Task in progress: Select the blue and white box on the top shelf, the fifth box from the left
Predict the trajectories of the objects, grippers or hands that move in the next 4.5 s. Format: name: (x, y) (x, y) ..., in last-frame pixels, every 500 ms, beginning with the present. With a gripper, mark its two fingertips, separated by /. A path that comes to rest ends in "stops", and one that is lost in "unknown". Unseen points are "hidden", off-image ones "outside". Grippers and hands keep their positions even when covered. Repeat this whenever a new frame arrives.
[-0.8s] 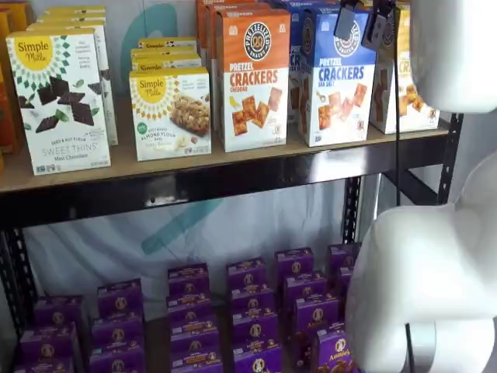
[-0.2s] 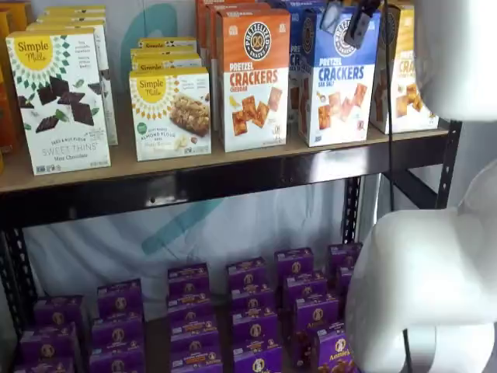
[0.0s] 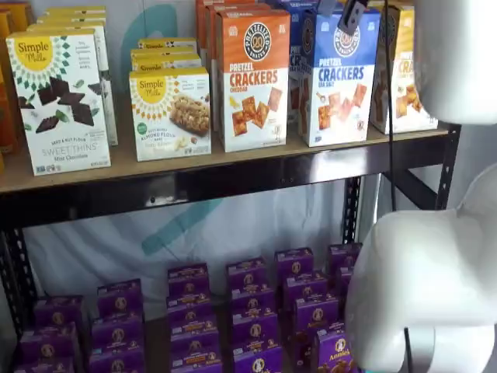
blue and white pretzel crackers box: (338, 76) (338, 76) (338, 76) (338, 76) (338, 76) (338, 76) (338, 76) (338, 76) (343, 73) (354, 78)
robot gripper: (324, 14)/(346, 32) (313, 0)/(331, 13) (324, 0)/(341, 23) (325, 7)/(343, 30) (326, 13)/(345, 38) (328, 20)/(346, 46) (331, 23)/(346, 46) (334, 27)/(346, 46) (340, 23)/(352, 40) (353, 25)/(366, 43)

